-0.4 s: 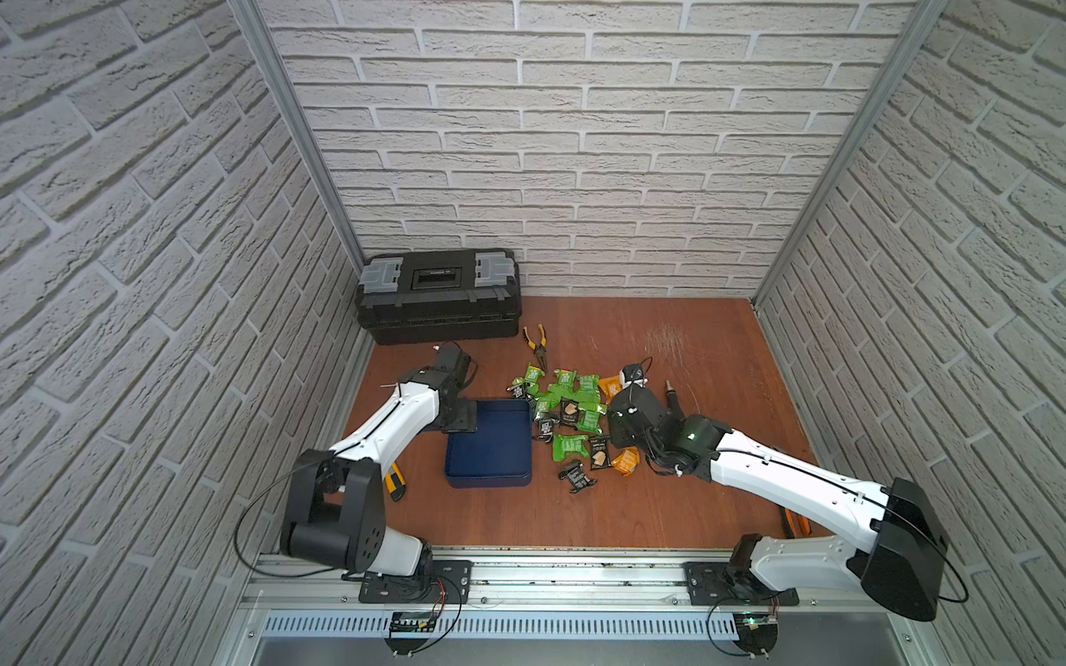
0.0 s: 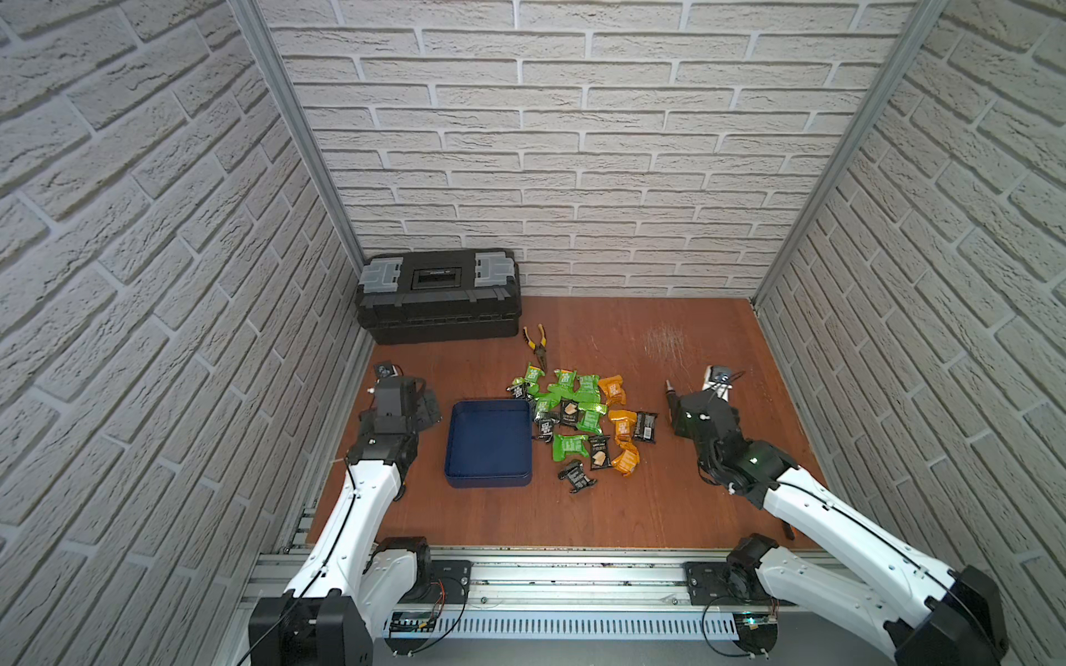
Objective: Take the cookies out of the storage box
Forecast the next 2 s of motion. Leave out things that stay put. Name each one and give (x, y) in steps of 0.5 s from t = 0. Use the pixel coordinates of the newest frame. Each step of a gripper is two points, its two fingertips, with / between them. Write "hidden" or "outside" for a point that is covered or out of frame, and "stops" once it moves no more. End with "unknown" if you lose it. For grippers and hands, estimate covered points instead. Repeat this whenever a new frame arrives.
robot's left gripper: (383, 414)/(426, 399) (389, 404)/(430, 400) (406, 396)/(444, 395) stops
robot's right gripper: (682, 399)/(713, 405) (716, 403)/(749, 411) (699, 400)/(730, 403) (676, 387)/(703, 385) (674, 390)/(705, 387)

